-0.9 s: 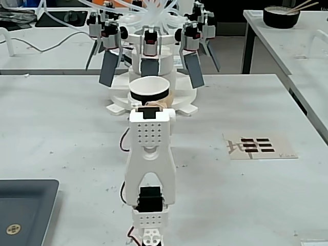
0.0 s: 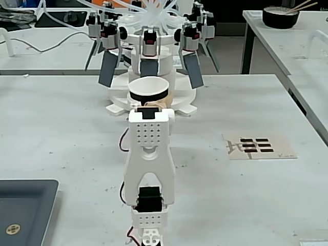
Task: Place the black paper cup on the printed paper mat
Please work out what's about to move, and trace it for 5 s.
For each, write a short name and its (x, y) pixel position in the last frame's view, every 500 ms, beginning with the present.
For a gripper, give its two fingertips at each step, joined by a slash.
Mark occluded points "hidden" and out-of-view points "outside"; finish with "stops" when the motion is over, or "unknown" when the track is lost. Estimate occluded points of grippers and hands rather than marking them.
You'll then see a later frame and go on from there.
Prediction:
black paper cup: (149, 102) (149, 102) (149, 104) (149, 107) (153, 113) (170, 119) (195, 119) (221, 119) (239, 120) (250, 120) (256, 119)
gripper: (153, 97)/(151, 98) (153, 97)/(151, 98) (153, 100)/(151, 100) (153, 104)/(151, 104) (157, 111)/(155, 111) (178, 114)/(175, 114) (209, 121)/(207, 120) (226, 113)/(223, 112) (240, 112)/(238, 111) (255, 110)/(253, 109) (259, 109)/(257, 108)

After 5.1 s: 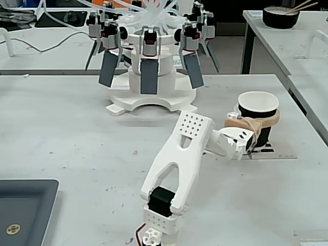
gripper: (260, 111)/(258, 110) (261, 114)/(258, 113) (265, 119)/(246, 111) (268, 132)/(237, 119) (268, 128)/(234, 112) (251, 117)/(217, 102) (208, 93)/(175, 83) (158, 86)/(130, 83) (156, 102)/(132, 100) (156, 91)/(137, 89) (156, 90)/(149, 90)

